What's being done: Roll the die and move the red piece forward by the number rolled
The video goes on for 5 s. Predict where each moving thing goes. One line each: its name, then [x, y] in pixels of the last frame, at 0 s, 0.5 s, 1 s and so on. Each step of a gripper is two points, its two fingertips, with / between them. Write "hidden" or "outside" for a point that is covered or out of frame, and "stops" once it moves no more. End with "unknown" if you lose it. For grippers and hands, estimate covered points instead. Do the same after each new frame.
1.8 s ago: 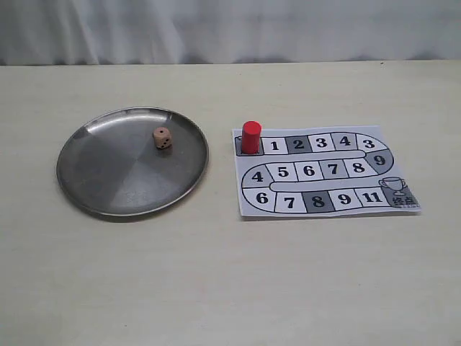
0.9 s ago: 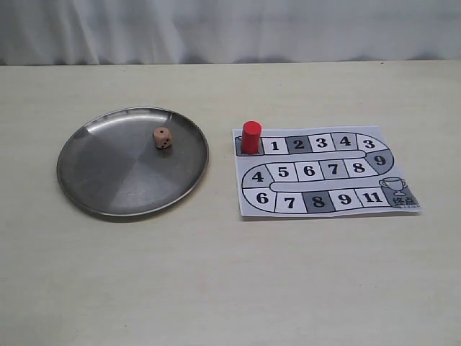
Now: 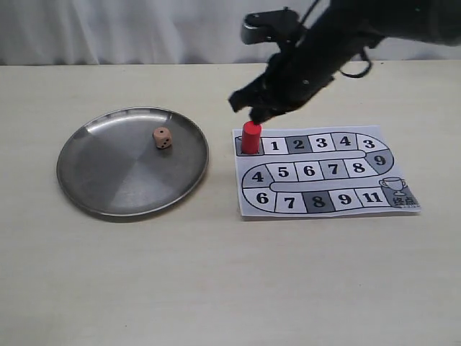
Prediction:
wooden die: [162, 138] [162, 138] [163, 138] [211, 84] [260, 29] [313, 128] [303, 151] [301, 151] stops
black robot gripper: [254, 120]/[233, 107] [152, 133]/[133, 125] [153, 149]/[135, 143] [201, 91]/[200, 83] [249, 33]/[265, 23] [303, 133]/[321, 123] [292, 144]/[323, 136] [273, 133]/[284, 128] [253, 122]/[245, 119] [248, 126]/[232, 123] [251, 136]/[234, 135]

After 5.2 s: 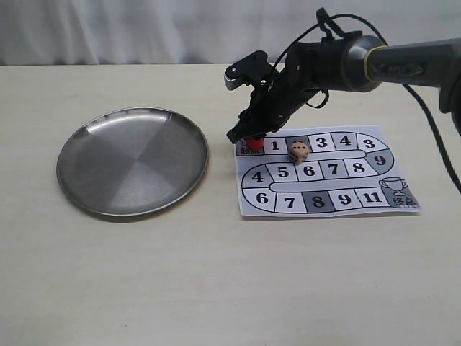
red cylinder game piece: [256, 135] [272, 84] [280, 133] [284, 133] [292, 134] [300, 136] [328, 121] [322, 131] [324, 134] stops
black robot gripper: [252, 139]/[235, 139] [271, 86]/[251, 85] [278, 135]/[258, 133] [282, 134]/[259, 133] [290, 136]/[268, 135] [297, 138]/[277, 137] [325, 123]/[304, 118] [319, 133]/[299, 130] [321, 136]/[300, 133] [329, 86]/[313, 83] outside

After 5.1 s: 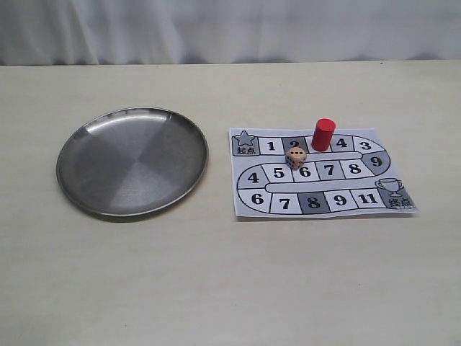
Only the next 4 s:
black robot gripper: outside [434, 106]/[457, 66] [453, 202]/[460, 192] outside outside outside outside outside outside

